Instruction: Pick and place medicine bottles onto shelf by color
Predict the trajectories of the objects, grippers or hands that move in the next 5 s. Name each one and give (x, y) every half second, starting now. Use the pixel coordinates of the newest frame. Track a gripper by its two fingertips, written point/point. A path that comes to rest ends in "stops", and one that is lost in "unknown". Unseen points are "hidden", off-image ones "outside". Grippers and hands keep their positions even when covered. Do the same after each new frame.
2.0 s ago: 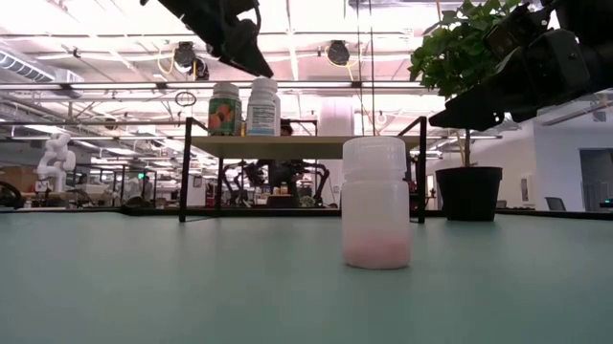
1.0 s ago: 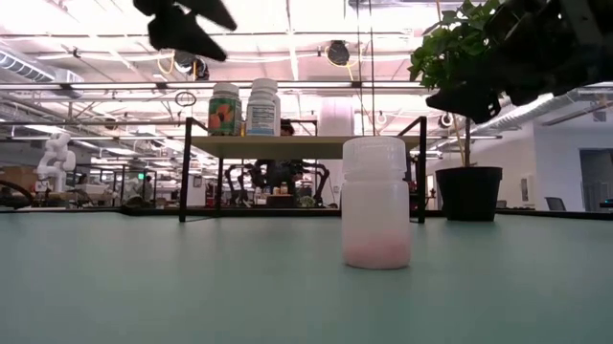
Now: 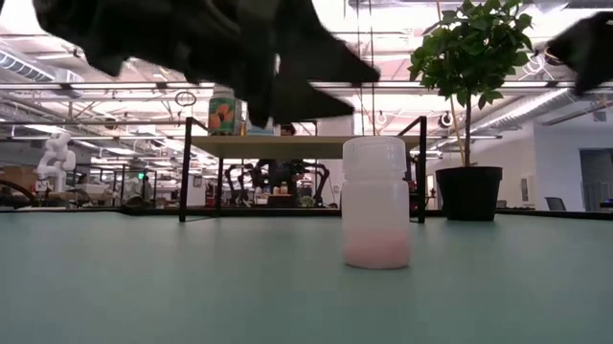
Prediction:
white bottle with blue label: hidden hidden hidden hidden (601, 193) (601, 193) (601, 192) (601, 193) (600, 191) (591, 178) (519, 134)
robot's left gripper: (353, 109)/(376, 77) (370, 134)/(393, 123) (402, 102)/(422, 82) (416, 96)/(439, 76) (418, 94)/(441, 70) (427, 89)/(453, 63) (543, 84)/(609, 59) (602, 107)/outside (609, 141)/outside (605, 151)/outside (531, 103)/(563, 93)
robot's right gripper: outside/(598, 85) outside outside outside (582, 173)/(541, 173) (540, 84)/(490, 99) outside/(492, 14) outside/(493, 9) outside/(493, 9) outside/(492, 7) outside

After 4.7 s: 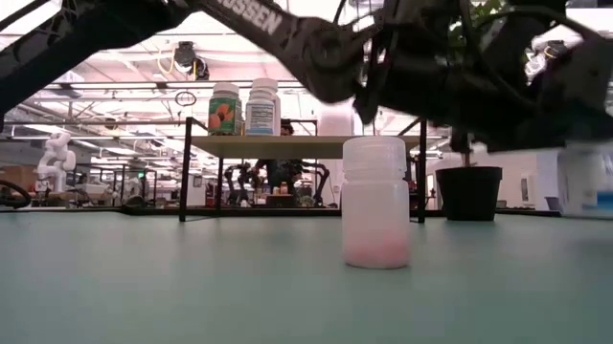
white bottle with blue label: (587, 172) (459, 101) (371, 93) (330, 114) (320, 126) (313, 128) (314, 127) (314, 127) (313, 128) (310, 130) (308, 131)
robot's left gripper: (592, 133)/outside (465, 68)/(485, 60) (370, 71)/(384, 70) (331, 102)/(343, 102) (325, 122)/(339, 123) (324, 116)/(338, 116) (314, 99)/(333, 95) (313, 103)/(333, 95) (318, 116)/(338, 113) (313, 133)/(331, 132) (316, 131)/(331, 131)
robot's right gripper: outside outside outside outside outside outside outside outside outside/(477, 5) stops

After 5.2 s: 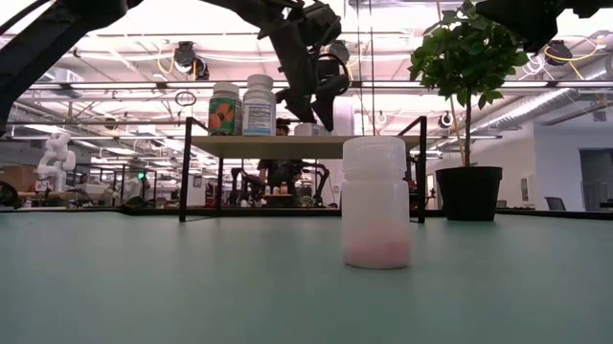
white bottle with blue label: (308, 131) (310, 129) (312, 128) (342, 59) (365, 1) hidden hidden hidden hidden (375, 9) (345, 51)
robot's left gripper: (317, 131)/(331, 131) (317, 138)/(336, 138) (322, 136)/(337, 136) (348, 58)/(367, 52) outside outside outside outside outside outside outside
robot's right gripper: outside/(478, 4) outside/(478, 4) outside/(477, 5) outside/(448, 33) outside outside outside outside outside outside (337, 40)/(340, 44)

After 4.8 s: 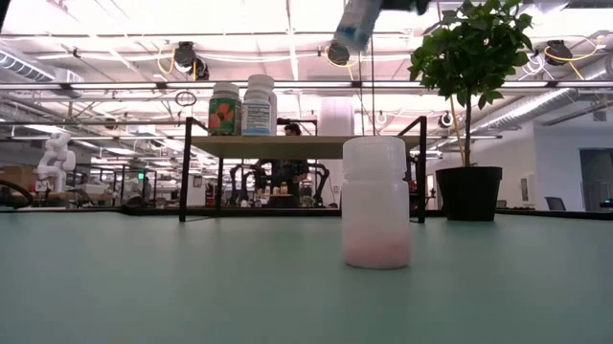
white bottle with blue label: (357, 21) (327, 96) (306, 118) (300, 125) stops
robot's left gripper: outside outside/(227, 1) (202, 5)/(216, 13) (201, 7)/(215, 15) (201, 7)/(215, 15) (210, 4)/(223, 12) outside (205, 65)/(216, 73) (245, 125)/(256, 138) (252, 131)/(262, 143) (255, 133)/(266, 144)
robot's right gripper: outside/(359, 7) (322, 77)/(324, 80) (305, 105)/(305, 106) (299, 116)/(299, 116) (298, 116)/(298, 116) (302, 87)/(303, 89) (312, 36)/(312, 43) (336, 70)/(337, 72) (353, 91)/(353, 91) (363, 96)/(363, 93) (363, 96)/(363, 93)

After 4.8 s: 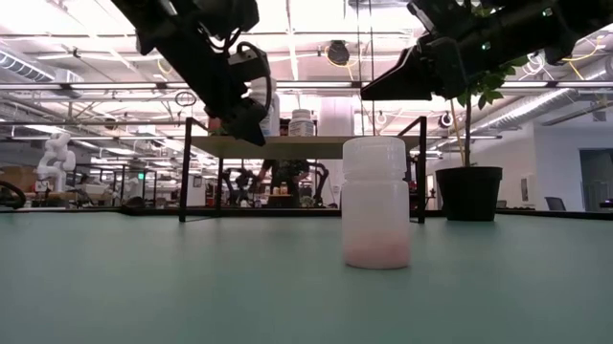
white bottle with dark red label: hidden hidden hidden hidden hidden hidden hidden (44, 117) (125, 109) (261, 97) (313, 99)
robot's left gripper: (254, 132)/(265, 144) (254, 137)/(265, 147) (207, 107)/(207, 103) outside outside outside outside outside (221, 77)/(210, 67) (307, 75)/(307, 71) (300, 101)/(300, 100)
robot's right gripper: (363, 96)/(363, 93) (363, 96)/(363, 93) (364, 84)/(360, 86) (368, 74)/(361, 81) (366, 68)/(360, 77) (365, 65)/(358, 73) (365, 64)/(358, 72) (372, 81)/(365, 90) (402, 113)/(393, 121) (406, 113)/(396, 123) (407, 117)/(398, 125)

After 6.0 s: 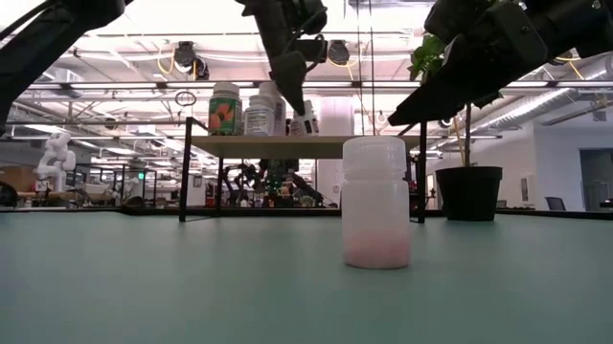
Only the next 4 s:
robot's left gripper: (302, 117)/(302, 116) (301, 117)/(302, 117) (301, 117)/(303, 117) (306, 93)/(309, 93) (346, 85)/(348, 87) (336, 127)/(338, 130) (322, 135)/(323, 137) (317, 123)/(319, 125) (345, 93)/(346, 74)

